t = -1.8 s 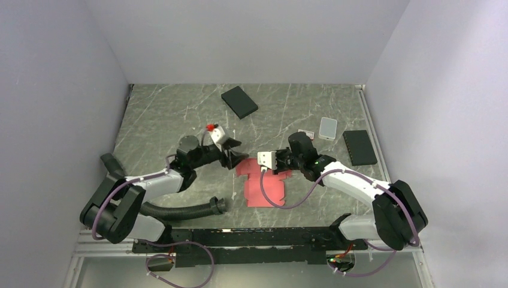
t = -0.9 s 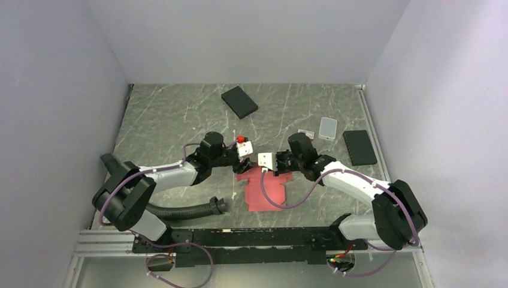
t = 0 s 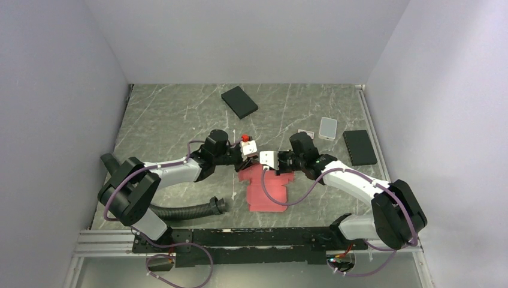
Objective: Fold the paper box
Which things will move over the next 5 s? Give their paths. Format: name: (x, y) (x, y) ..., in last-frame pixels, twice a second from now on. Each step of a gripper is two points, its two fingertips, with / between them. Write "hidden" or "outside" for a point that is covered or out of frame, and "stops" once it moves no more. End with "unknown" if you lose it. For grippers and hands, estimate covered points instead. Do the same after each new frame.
red paper box: (267, 185) (266, 187) (264, 188) (266, 188) (265, 187) (265, 187) (264, 187) (265, 178) stops
robot's left gripper: (258, 158)/(259, 163) (257, 162)/(258, 167) (257, 163)/(258, 165) (257, 164)/(257, 164) (255, 165)/(255, 165) (255, 165)/(255, 165) (255, 164)/(255, 164) (239, 138)/(252, 157) (206, 152)/(225, 156) (209, 152)/(227, 155) (213, 156)/(230, 158)
robot's right gripper: (269, 163)/(269, 162) (268, 163)/(268, 163) (267, 163)/(267, 163) (268, 164)/(268, 163) (271, 162)/(271, 159) (271, 164)/(271, 160) (270, 162)/(270, 162) (275, 156)/(275, 156) (281, 151)/(281, 151) (277, 153)/(277, 153) (276, 155)/(276, 154)

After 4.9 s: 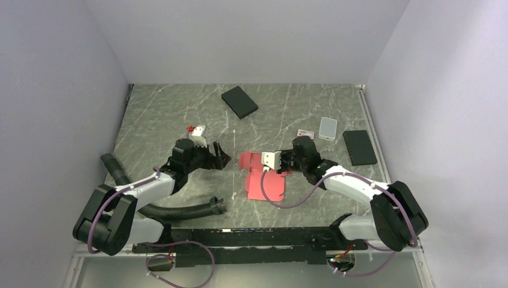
robot's left gripper: (213, 155)/(230, 157) (219, 156)/(230, 157) (229, 153)/(236, 154) (236, 154)/(242, 157) (239, 159)/(244, 162) (241, 161)/(247, 165) (243, 164)/(249, 168) (244, 162)/(252, 167) (242, 159)/(251, 164) (240, 158)/(249, 163) (239, 153)/(247, 159)

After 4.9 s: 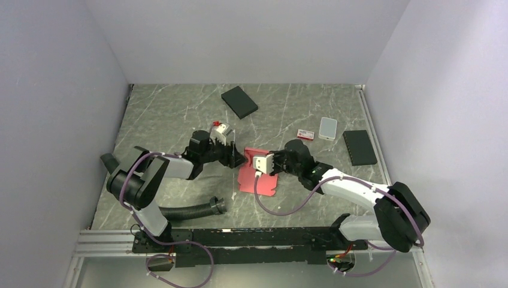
red paper box: (260, 171) (257, 173) (255, 174) (253, 175) (252, 176) (252, 176) (252, 176) (250, 177) (249, 177) stops
robot's left gripper: (239, 153)/(247, 159) (235, 157)/(244, 163) (233, 158)/(242, 164) (235, 159)/(244, 166) (233, 160)/(243, 166) (230, 152)/(240, 160) (223, 166)/(232, 170) (227, 165)/(235, 169) (228, 163)/(236, 168) (229, 162)/(236, 166) (234, 162)/(234, 162)
robot's right gripper: (269, 153)/(269, 152) (267, 156)/(267, 156) (265, 159)/(265, 158) (263, 159)/(263, 159) (262, 160)/(262, 160) (261, 159)/(261, 159) (261, 159)/(261, 159) (259, 160)/(259, 160) (259, 160)/(259, 160) (257, 161)/(257, 161) (255, 161)/(255, 161)

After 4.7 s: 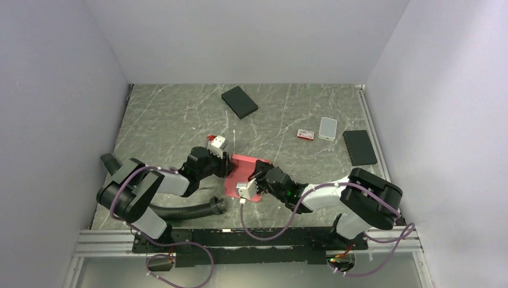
robot's left gripper: (230, 162)/(235, 165) (234, 161)/(234, 161) (233, 160)/(233, 160) (233, 161)/(233, 161) (231, 161)/(234, 162) (230, 159)/(233, 160) (232, 159)/(232, 159) (232, 157)/(232, 157) (229, 158)/(233, 159) (222, 159)/(234, 162) (203, 160)/(221, 162)

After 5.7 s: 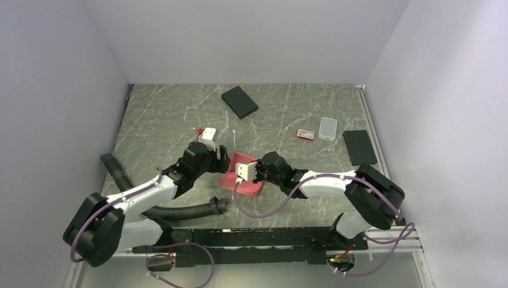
robot's left gripper: (213, 157)/(229, 160) (223, 160)/(232, 162) (233, 159)/(233, 159) (233, 160)/(233, 160) (225, 157)/(225, 157) (221, 157)/(221, 157) (227, 157)/(227, 157) (231, 158)/(231, 158) stops
robot's right gripper: (257, 161)/(257, 161) (257, 161)/(257, 161) (256, 161)/(256, 161) (255, 162)/(255, 162) (255, 163)/(256, 151) (268, 155)/(273, 141) (268, 154)/(271, 145) (271, 161)/(271, 149) (267, 169)/(265, 159) (265, 166)/(265, 166) (268, 170)/(267, 157)

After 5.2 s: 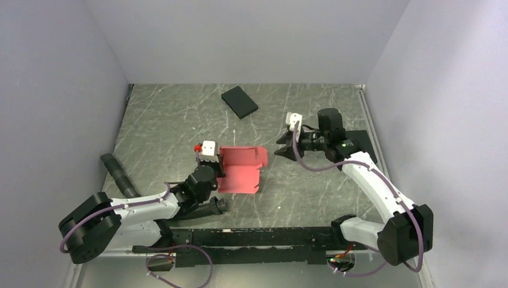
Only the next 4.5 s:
red paper box: (240, 169) (237, 147) (243, 139) (247, 138) (248, 139) (247, 138) (246, 138) (250, 140) (254, 140) (256, 141)
robot's left gripper: (222, 154)/(222, 154) (214, 138)/(214, 138) (222, 130)/(222, 130) (227, 129)/(227, 129) (230, 130)/(230, 130) (227, 129)/(227, 129) (228, 130)/(228, 130) (232, 132)/(232, 132) stops
robot's right gripper: (274, 152)/(276, 143) (269, 147)/(272, 146) (267, 135)/(267, 135) (268, 130)/(267, 132) stops

